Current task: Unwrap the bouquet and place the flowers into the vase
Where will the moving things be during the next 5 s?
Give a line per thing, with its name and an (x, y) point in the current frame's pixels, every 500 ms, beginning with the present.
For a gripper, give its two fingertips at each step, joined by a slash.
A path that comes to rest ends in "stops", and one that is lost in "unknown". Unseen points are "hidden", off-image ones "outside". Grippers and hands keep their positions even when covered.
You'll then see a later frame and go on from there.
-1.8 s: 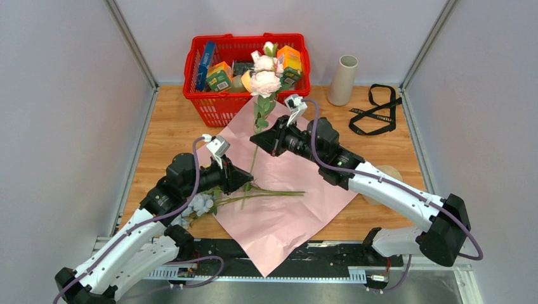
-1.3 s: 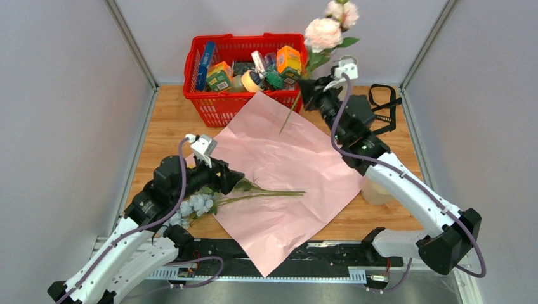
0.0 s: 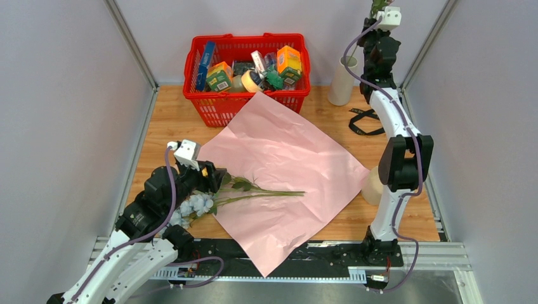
pink flower stem: (377, 12) (358, 33) (348, 33) stops
yellow flower stem: (235, 182) (235, 182) (235, 182) (235, 182) (235, 182) (235, 182) (235, 182) (235, 181) (234, 178) (234, 170) (247, 167)
robot's left gripper: (207, 163)/(226, 169) (209, 163)/(227, 169) (209, 164)/(227, 170) (206, 163)/(224, 168) (195, 161)/(214, 164) (188, 160)/(207, 162) stops
robot's right gripper: (369, 19)/(369, 20) (353, 52)/(356, 52) (352, 54)/(369, 55) (330, 90)/(345, 90) (276, 160)/(283, 156) (240, 181)/(245, 175) (231, 180)/(235, 174) (233, 183)/(236, 177) (234, 177)/(234, 177) (233, 169)/(233, 169) (254, 166)/(254, 166)

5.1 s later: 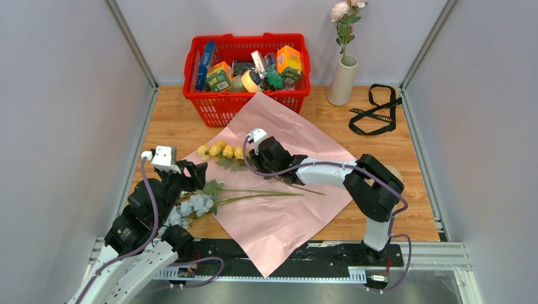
yellow flower stem: (250, 166) (249, 170) (249, 170) (249, 170) (248, 168) (249, 143) (273, 101) (317, 64) (358, 29) (360, 24) (361, 24)
robot's right gripper: (255, 165)/(259, 162) (262, 176)/(270, 166) (268, 179)/(274, 170) (268, 181)/(273, 173) (269, 178)/(269, 178) (268, 156)/(268, 156) (293, 89)/(293, 89) (348, 32)/(348, 32) (357, 33)/(357, 33) (368, 6)/(368, 6) (360, 28)/(360, 28)

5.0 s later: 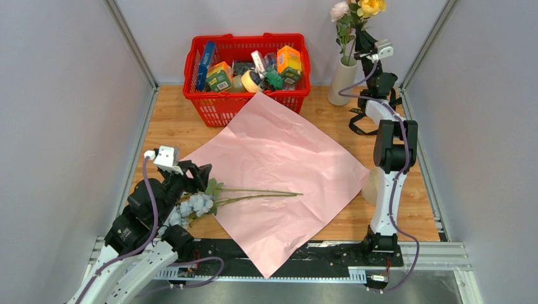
yellow flower stem: (361, 24) (362, 29) (363, 33) stops
white flower stem: (219, 191) (219, 191) (219, 191) (219, 191) (219, 191) (219, 191) (219, 191) (219, 191) (220, 190) (222, 186) (220, 165)
robot's right gripper: (360, 26)/(360, 26) (355, 51)/(357, 51) (353, 47)/(372, 46) (342, 75)/(368, 73) (300, 143)/(318, 137) (264, 182)/(271, 176) (242, 185)/(245, 179) (236, 188)/(239, 184) (232, 193)/(234, 188) (232, 191)/(232, 190) (227, 170)/(227, 170)

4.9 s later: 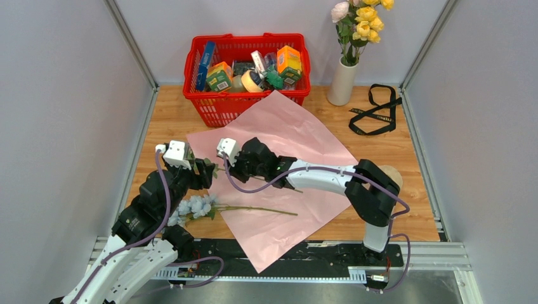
white flower stem: (220, 170) (221, 152) (224, 145) (224, 155) (230, 152) (238, 148) (314, 78) (394, 27) (396, 12) (383, 10) (369, 18)
robot's left gripper: (195, 160)/(214, 163) (195, 160)/(213, 163) (200, 161)/(218, 164) (221, 150)/(233, 154) (239, 154)/(239, 154) (237, 152)/(246, 155) (218, 150)/(233, 157) (203, 163)/(221, 169) (195, 160)/(213, 164) stops
robot's right gripper: (227, 173)/(227, 172) (232, 155)/(232, 155) (240, 153)/(240, 152) (246, 171)/(246, 170) (241, 184)/(244, 176) (245, 170)/(245, 170) (295, 97)/(295, 97) (383, 34)/(383, 34) (393, 7)/(393, 7) (380, 10)/(380, 10) (361, 33)/(363, 33)

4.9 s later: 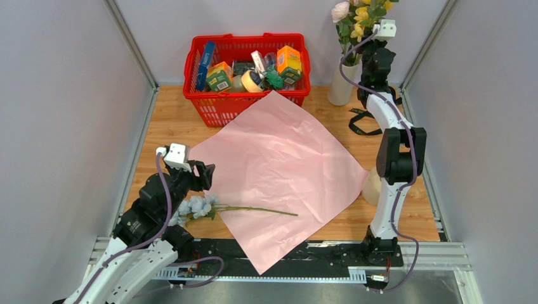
white flower stem: (372, 15) (358, 27) stops
blue flower stem: (217, 210) (217, 210) (217, 210) (217, 210) (217, 210) (217, 210) (216, 212) (217, 199) (225, 161) (303, 75) (382, 45)
robot's left gripper: (195, 161)/(214, 164) (195, 161)/(213, 165) (198, 165)/(216, 167) (192, 167)/(209, 170) (187, 167)/(205, 169) (184, 167)/(202, 168) (181, 167)/(199, 168) (181, 167)/(199, 168) (181, 167)/(199, 168) (185, 167)/(206, 169) (191, 167)/(212, 170)
robot's right gripper: (368, 28)/(368, 28) (348, 46)/(363, 46) (346, 66)/(367, 68) (300, 140)/(314, 133) (255, 201)/(261, 190) (232, 211)/(236, 200) (228, 217)/(231, 210) (228, 210)/(228, 209) (236, 176)/(237, 176) (297, 114)/(297, 114) (372, 66)/(372, 66)

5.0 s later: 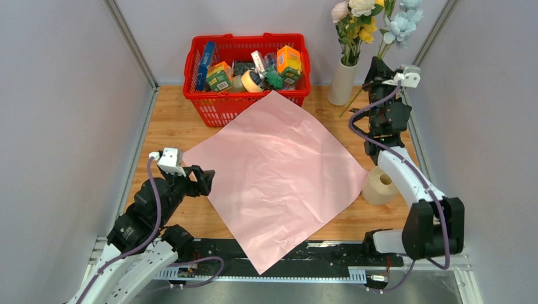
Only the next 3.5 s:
blue flower stem: (388, 44) (388, 21) (380, 17) (376, 25) (376, 35) (381, 40) stops
robot's right gripper: (376, 57)/(376, 57) (386, 18)/(386, 18) (382, 14)/(382, 14) (360, 44)/(362, 44) (348, 52)/(369, 54) (351, 66)/(377, 71) (321, 130)/(342, 128) (317, 153)/(335, 148)

